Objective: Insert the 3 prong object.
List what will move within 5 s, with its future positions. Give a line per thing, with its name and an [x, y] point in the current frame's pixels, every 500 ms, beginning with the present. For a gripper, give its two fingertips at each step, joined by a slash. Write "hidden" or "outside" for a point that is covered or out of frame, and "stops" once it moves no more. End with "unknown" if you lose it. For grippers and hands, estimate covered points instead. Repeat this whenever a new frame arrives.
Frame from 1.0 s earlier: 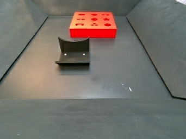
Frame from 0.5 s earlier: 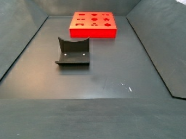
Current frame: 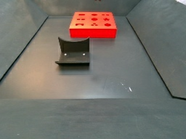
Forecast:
brown three-prong peg: [98, 0] [95, 3] [93, 4] [93, 8] [95, 12] [94, 13] [92, 13] [94, 13] [95, 17] [94, 19] [93, 20]
robot gripper: outside outside outside [88, 6]/[96, 5] [90, 10]/[98, 9] [89, 11]/[97, 10] [87, 11]/[96, 10] [89, 12]/[98, 10] [90, 16]/[98, 14] [89, 18]/[97, 16] [89, 19]/[97, 17]

